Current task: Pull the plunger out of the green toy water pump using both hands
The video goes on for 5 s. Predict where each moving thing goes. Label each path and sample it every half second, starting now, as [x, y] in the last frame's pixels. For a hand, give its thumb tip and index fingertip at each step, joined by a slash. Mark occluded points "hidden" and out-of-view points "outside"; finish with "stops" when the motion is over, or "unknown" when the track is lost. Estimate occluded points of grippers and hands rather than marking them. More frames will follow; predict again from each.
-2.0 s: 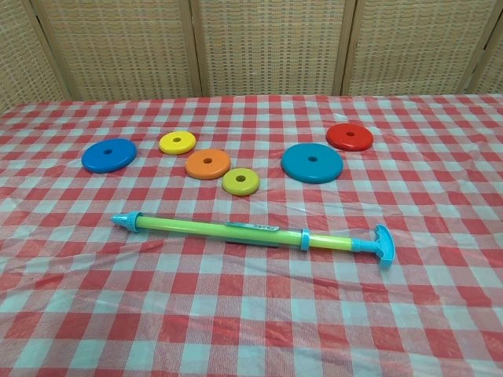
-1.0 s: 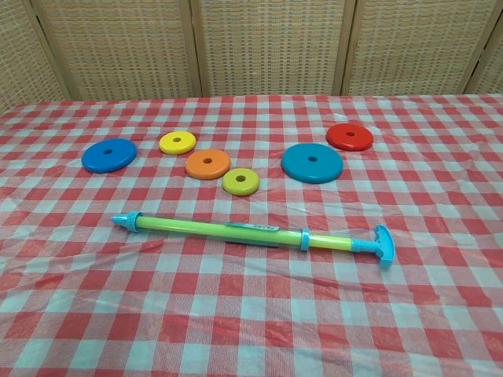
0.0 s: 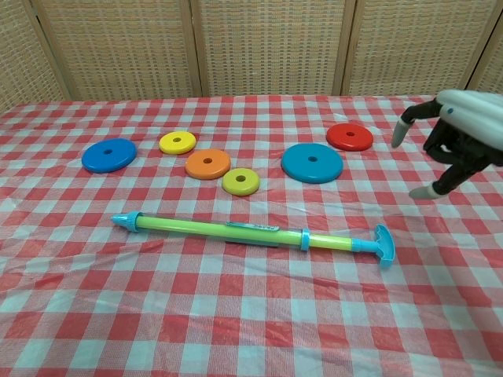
green toy water pump: [254, 234] [254, 234] [254, 234] [254, 234] [252, 232] [253, 225] [251, 183] [255, 142] [272, 129] [291, 126] [292, 126]
left robot hand: outside outside outside outside outside outside outside [2, 127]/[31, 60] [77, 101]/[98, 73] [127, 111]/[142, 93] [137, 111]/[151, 90]
right robot hand: [411, 194]/[395, 145] [341, 239]/[332, 204] [354, 247]/[348, 218] [357, 253]/[353, 226] [362, 248]/[358, 230] [364, 240]/[362, 225] [367, 203]/[365, 188] [370, 160]/[368, 145] [379, 146]/[378, 131] [398, 146]/[397, 131] [403, 147]/[402, 133]

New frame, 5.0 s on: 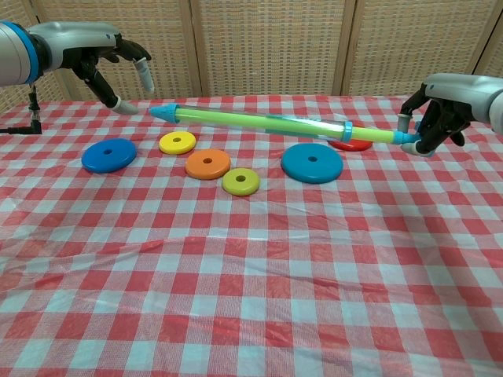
green toy water pump: [292, 126] [293, 123] [294, 125] [296, 127] [298, 128] [298, 127] [291, 124] [285, 124] [284, 123] [294, 173] [299, 203]
left robot hand: [137, 111]/[151, 90] [152, 110]/[166, 92] [166, 114]/[179, 96] [174, 120]/[185, 101] [174, 124]/[183, 107] [162, 129]/[170, 112] [125, 134]/[133, 117] [97, 134]/[105, 118] [83, 136]/[92, 119] [79, 147]/[102, 109] [58, 151]/[87, 90]
right robot hand: [403, 147]/[402, 133] [406, 146]/[404, 132] [408, 149]/[407, 135] [411, 150]/[410, 136] [415, 150]/[414, 135] [427, 143]/[427, 127] [450, 132]/[451, 117] [469, 130]/[470, 115] [478, 128]/[480, 113] [491, 155]/[477, 119] [500, 161]/[489, 115]

